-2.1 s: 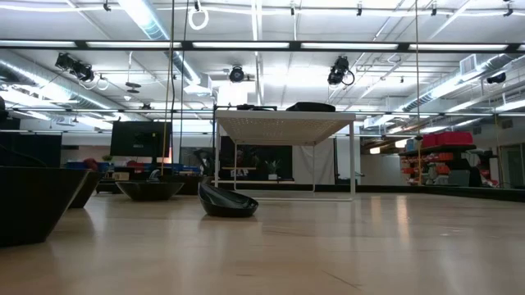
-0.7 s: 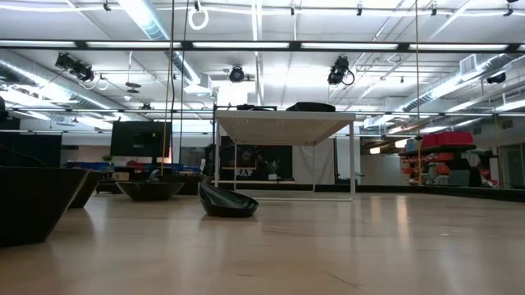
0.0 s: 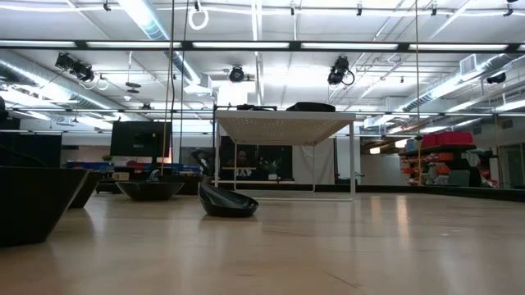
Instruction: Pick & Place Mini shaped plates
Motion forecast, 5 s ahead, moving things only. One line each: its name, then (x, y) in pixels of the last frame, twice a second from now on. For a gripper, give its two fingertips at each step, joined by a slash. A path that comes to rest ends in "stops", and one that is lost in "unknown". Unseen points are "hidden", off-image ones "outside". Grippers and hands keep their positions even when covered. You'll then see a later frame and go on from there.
robot's left gripper: outside outside outside outside outside outside outside outside outside (78, 10)/outside (101, 17)/(102, 6)

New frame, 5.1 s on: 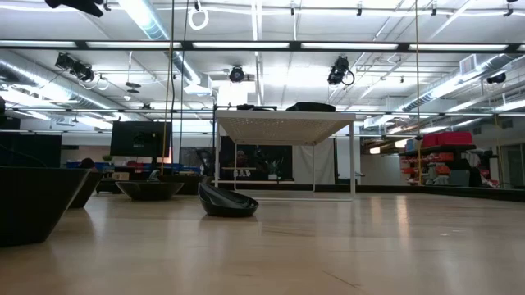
robot's left gripper: (105, 17)/(105, 6) (104, 21)/(105, 13) (106, 33)/(108, 29) (129, 45)/(132, 40) (147, 76)/(153, 73) (141, 103)/(151, 103) (144, 126)/(156, 124) (131, 156)/(143, 155) (141, 169)/(155, 167) (145, 158)/(159, 155) (140, 150)/(155, 148)

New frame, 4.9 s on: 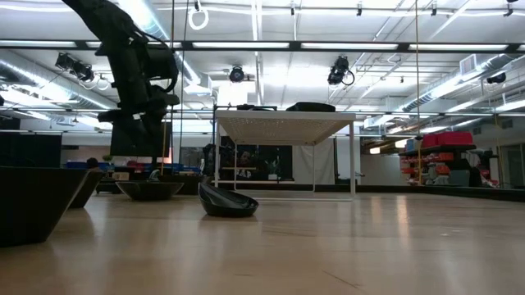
small black plate: (172, 182) (172, 182) (172, 182) (172, 182) (172, 182) (172, 182) (172, 182) (172, 182) (172, 182) (171, 176) (175, 152)
robot's left gripper: (141, 148)/(155, 146) (148, 151)/(164, 149) (143, 171)/(162, 166) (137, 179)/(156, 173) (139, 186)/(158, 179) (142, 188)/(159, 182) (146, 188)/(156, 184) (149, 187)/(154, 185) (152, 186)/(153, 185) (154, 178)/(155, 177) (148, 158)/(148, 158)

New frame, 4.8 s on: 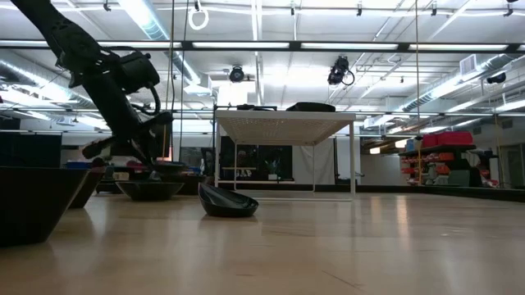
small black plate: (170, 168) (182, 129) (213, 81) (258, 84) (284, 79) (293, 69) (304, 77) (316, 90) (313, 96) stops
robot's left gripper: (149, 165)/(150, 165) (166, 130)/(167, 130) (201, 86)/(201, 85) (242, 88)/(242, 88) (268, 87)/(269, 86) (274, 76)/(274, 76) (287, 80)/(287, 80) (294, 97)/(295, 97) (291, 101)/(292, 101) stops

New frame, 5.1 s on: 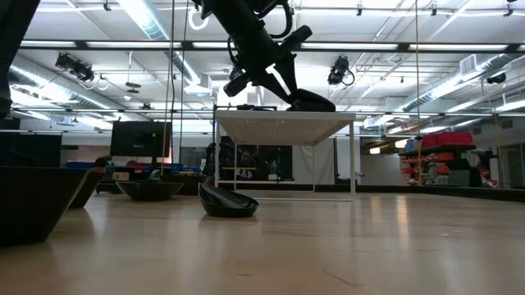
robot's left gripper: (289, 104)/(296, 98) (291, 104)/(297, 98) (293, 93)/(300, 88) (292, 94)/(300, 88) (284, 91)/(292, 86) (252, 76)/(260, 72) (217, 82)/(226, 78) (170, 115)/(179, 112) (150, 131)/(158, 131) (142, 151)/(160, 152) (163, 154)/(182, 153)

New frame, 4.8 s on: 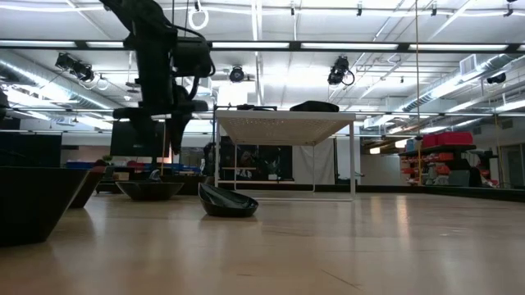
small black bowl: (183, 185) (183, 185) (183, 185) (183, 185) (183, 185) (183, 185) (183, 185) (182, 184) (180, 178) (179, 161) (193, 125)
robot's left gripper: (155, 154)/(175, 154) (163, 157)/(181, 154) (163, 167)/(181, 165) (164, 169)/(182, 166) (161, 182)/(179, 180) (158, 185)/(176, 183) (163, 184)/(171, 183) (159, 184)/(161, 184) (163, 169)/(164, 168) (154, 157)/(156, 156) (173, 118)/(173, 118)

